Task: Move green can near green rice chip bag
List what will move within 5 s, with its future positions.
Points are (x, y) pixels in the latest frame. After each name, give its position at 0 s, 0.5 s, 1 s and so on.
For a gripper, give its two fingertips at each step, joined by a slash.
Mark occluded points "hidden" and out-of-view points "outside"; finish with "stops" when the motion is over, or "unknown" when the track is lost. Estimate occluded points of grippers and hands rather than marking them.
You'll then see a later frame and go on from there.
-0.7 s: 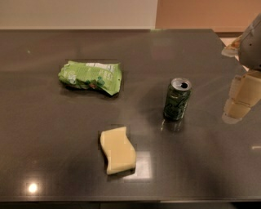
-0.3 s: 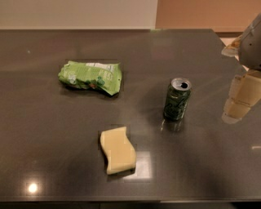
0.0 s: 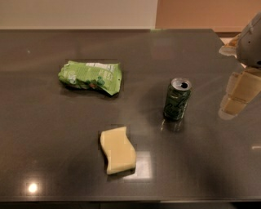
green soda can: (177, 99) (177, 99) (177, 99) (177, 99) (177, 99) (177, 99) (177, 99) (173, 93) (165, 84) (153, 76) (142, 72)
robot gripper: (224, 116)/(221, 51) (213, 112)/(214, 54) (200, 112)/(205, 58) (189, 115)/(195, 64) (183, 116)/(190, 67) (178, 115)/(184, 71) (172, 104)/(175, 81) (169, 97)/(173, 75) (161, 88)/(164, 66) (150, 79)/(153, 58) (138, 75)/(141, 55)

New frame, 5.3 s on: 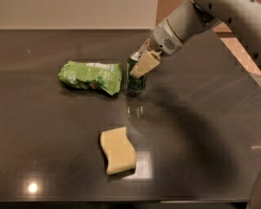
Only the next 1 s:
green soda can: (136, 73) (132, 74) (129, 76)
robot gripper: (133, 74)/(136, 55) (128, 76)/(132, 57) (125, 77)/(128, 58)

